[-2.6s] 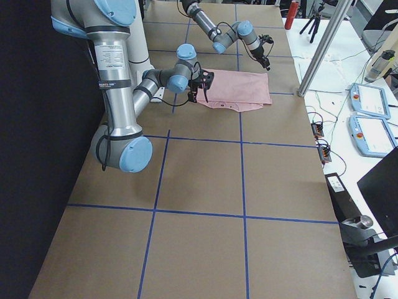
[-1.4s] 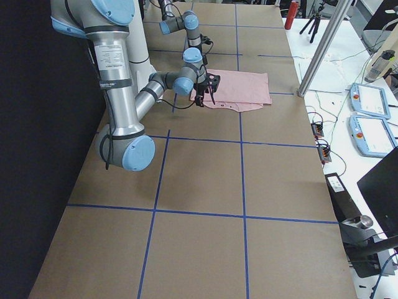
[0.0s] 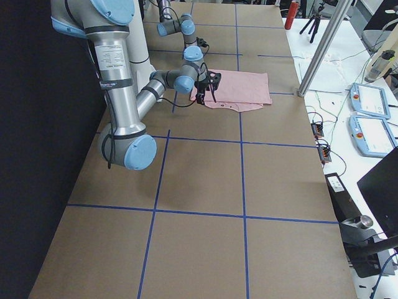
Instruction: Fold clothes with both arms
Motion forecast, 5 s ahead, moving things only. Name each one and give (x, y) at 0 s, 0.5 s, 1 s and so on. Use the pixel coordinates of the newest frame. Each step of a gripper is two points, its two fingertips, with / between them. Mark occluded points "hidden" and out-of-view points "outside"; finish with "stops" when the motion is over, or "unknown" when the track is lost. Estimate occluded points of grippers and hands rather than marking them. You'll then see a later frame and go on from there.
robot's right gripper: (208, 92)/(203, 105) (208, 93)/(203, 106) (209, 94)/(203, 105) (202, 96)/(195, 105) (198, 97)/(191, 107) (198, 97)/(191, 106) (198, 97)/(191, 105) (198, 96)/(192, 104) (197, 99)/(194, 103) (195, 101)/(195, 101) (196, 97)/(196, 98)

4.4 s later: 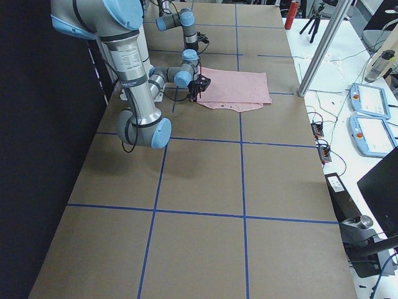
pink shirt: (233, 89) (232, 89) (228, 88) (221, 88) (216, 87) (220, 88) (226, 88) (229, 88) (231, 88) stops
robot's left gripper: (196, 69)/(196, 69) (195, 69)/(195, 69) (191, 67)/(191, 67) (175, 64)/(175, 65) (184, 60)/(184, 60) (204, 63)/(204, 64) (227, 62)/(227, 63) (248, 58)/(252, 60) (250, 49)/(256, 53) (250, 23)/(252, 28) outside/(244, 4)
robot's right gripper: (195, 101)/(195, 101) (196, 98)/(196, 98) (192, 98)/(192, 98) (181, 94)/(180, 95) (191, 91)/(191, 91) (212, 90)/(212, 91) (232, 92)/(232, 92) (257, 94)/(256, 97) (272, 100)/(269, 110) (273, 128)/(274, 141) (257, 172)/(262, 191)

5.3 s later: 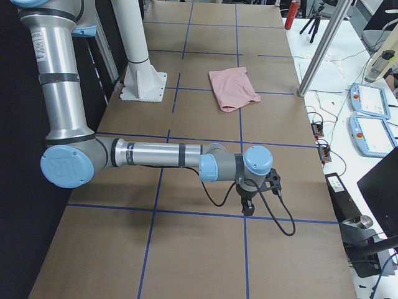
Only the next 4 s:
robot's left gripper: outside outside outside/(228, 1) stops
robot's right gripper: (239, 190)/(244, 211) (234, 190)/(238, 212) (231, 187)/(232, 209) (232, 185)/(232, 207) stops

